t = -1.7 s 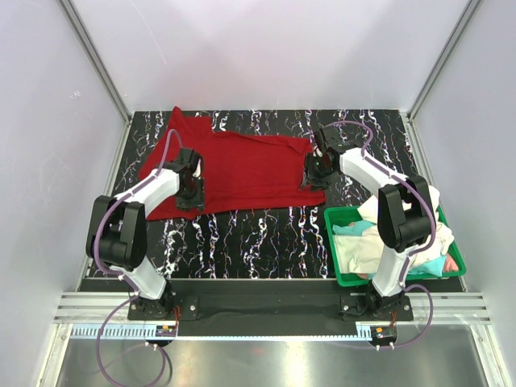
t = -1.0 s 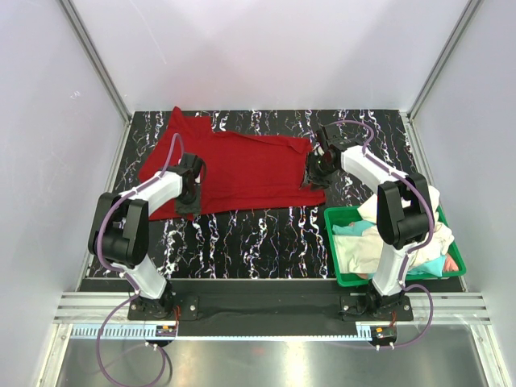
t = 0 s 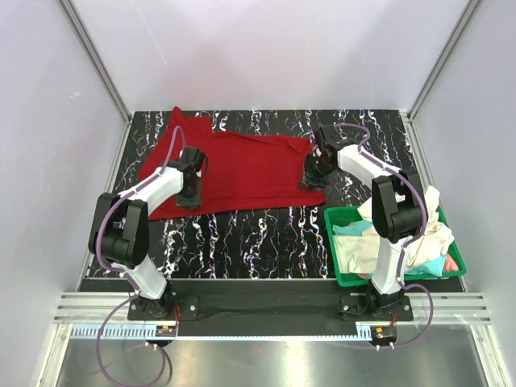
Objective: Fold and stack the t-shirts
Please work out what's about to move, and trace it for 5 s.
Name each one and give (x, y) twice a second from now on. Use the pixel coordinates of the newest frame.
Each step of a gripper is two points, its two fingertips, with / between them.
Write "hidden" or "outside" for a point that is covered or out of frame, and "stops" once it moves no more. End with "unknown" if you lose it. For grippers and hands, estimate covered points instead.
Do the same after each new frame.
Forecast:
robot's left gripper: (190, 208)/(190, 208) (191, 194)/(191, 194) (184, 192)/(184, 192) (183, 193)/(183, 193) (186, 194)/(186, 194) (195, 204)/(198, 204) (187, 195)/(192, 194) (173, 189)/(176, 188) (174, 188)/(176, 187) (174, 187)/(176, 186) (166, 202)/(169, 200)
robot's right gripper: (300, 189)/(306, 191) (274, 178)/(274, 178) (222, 191)/(222, 191) (212, 198)/(212, 198) (212, 192)/(212, 192) (213, 189)/(213, 189) (213, 184)/(213, 184) (219, 186)/(219, 186) (235, 180)/(235, 180) (248, 178)/(248, 178) (265, 183)/(276, 184)

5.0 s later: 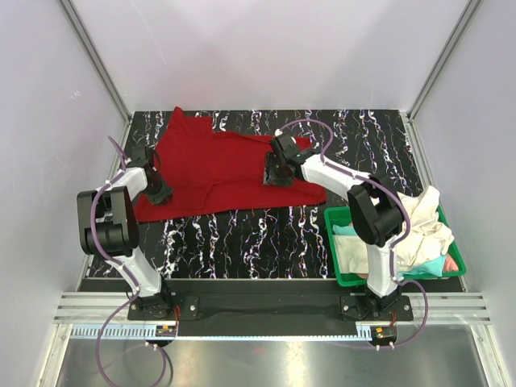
robot's left gripper: (166, 202)/(169, 200) (166, 203)/(169, 201) (166, 204)/(168, 202) (165, 207)/(167, 205) (162, 209)/(164, 207) (143, 209)/(149, 205) (148, 215)/(148, 215) (146, 224)/(146, 224) (136, 221)/(144, 213) (151, 147)/(159, 141) (163, 138)/(171, 133)
robot's right gripper: (265, 183)/(277, 184) (277, 187)/(288, 189) (283, 161)/(295, 162) (304, 184)/(310, 184) (320, 196)/(320, 196) (322, 198)/(325, 198) (317, 199)/(321, 199) (320, 205)/(324, 206) (321, 200)/(329, 202) (306, 151)/(318, 160) (303, 152)/(311, 158)

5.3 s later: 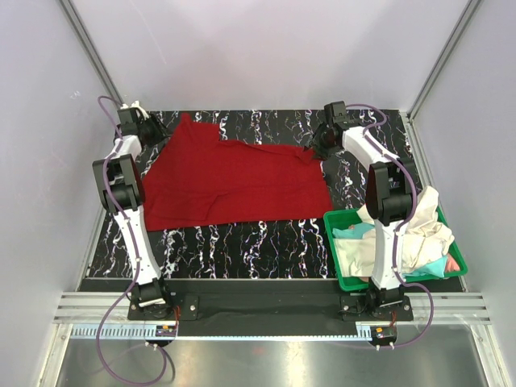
red t-shirt: (229, 181) (229, 181) (229, 181) (229, 181) (229, 181) (229, 181) (229, 181) (230, 183) (231, 186) (233, 188) (234, 191)
robot's left gripper: (162, 138)/(170, 133) (164, 141)/(171, 135) (171, 140)/(175, 134) (173, 139)/(176, 135) (177, 138)/(177, 138) (177, 138)/(177, 138) (169, 133)/(169, 133) (161, 133)/(161, 133) (158, 145)/(158, 145) (157, 152)/(157, 152) (156, 165)/(156, 165)
robot's right gripper: (305, 151)/(312, 157) (304, 153)/(311, 159) (301, 161)/(308, 168) (300, 154)/(305, 163) (304, 156)/(305, 159) (309, 150)/(309, 150) (314, 150)/(314, 150) (314, 151)/(314, 151) (311, 151)/(311, 151) (313, 155)/(313, 155) (315, 160)/(315, 160)

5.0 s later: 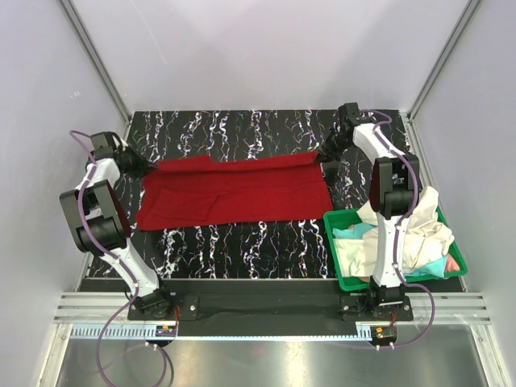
robot's left gripper: (156, 167)/(156, 167) (156, 172)/(156, 172) (156, 180)/(157, 179) (147, 171)/(156, 161) (166, 169)/(172, 164) (169, 181)/(172, 178) (156, 176)/(164, 170) (176, 165)/(181, 160) (224, 154)/(225, 154) (226, 165)/(227, 165) (219, 176)/(221, 176)
robot's right gripper: (315, 162)/(315, 162) (316, 170)/(316, 170) (316, 173)/(318, 175) (316, 154)/(322, 158) (316, 155)/(316, 155) (313, 162)/(316, 164) (303, 158)/(309, 161) (246, 161)/(249, 163) (266, 168)/(267, 168) (279, 168)/(279, 168) (282, 169)/(282, 169)

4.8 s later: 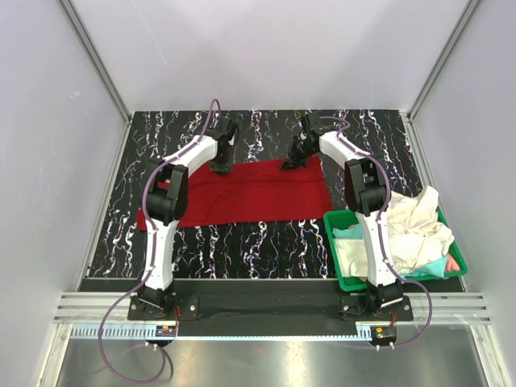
robot's left gripper: (221, 174)/(222, 174) (217, 179)/(219, 179) (213, 185)/(217, 186) (191, 159)/(203, 157) (165, 160)/(180, 156) (166, 166)/(173, 163) (164, 171)/(170, 167) (165, 169)/(170, 166) (165, 169)/(170, 166) (159, 167)/(170, 158) (162, 163)/(172, 153)
robot's right gripper: (280, 169)/(280, 169) (284, 168)/(284, 168) (285, 170)/(285, 170) (303, 167)/(303, 167) (283, 151)/(291, 157) (228, 139)/(235, 144) (221, 150)/(227, 153) (213, 157)/(217, 159) (217, 158)/(217, 158) (215, 152)/(215, 152) (214, 163)/(214, 163)

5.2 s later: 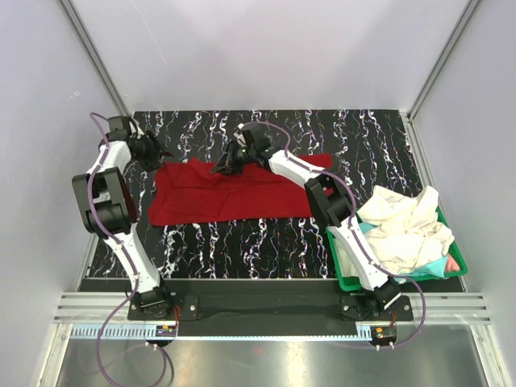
robot's left gripper: (162, 165)/(173, 155) (168, 163)/(180, 154) (190, 157)/(204, 154) (191, 156)/(202, 155) (199, 162)/(199, 162) (190, 154)/(190, 154) (183, 180)/(183, 180) (180, 182)/(180, 182) (180, 182)/(180, 182) (180, 190)/(180, 190) (175, 188)/(175, 188)
robot's right gripper: (212, 173)/(212, 173) (214, 187)/(216, 188) (216, 190)/(217, 191) (216, 190)/(218, 191) (218, 188)/(219, 188) (222, 189)/(223, 190) (224, 180)/(225, 181) (221, 181)/(230, 185) (218, 190)/(220, 190) (221, 184)/(221, 184) (219, 173)/(219, 173)

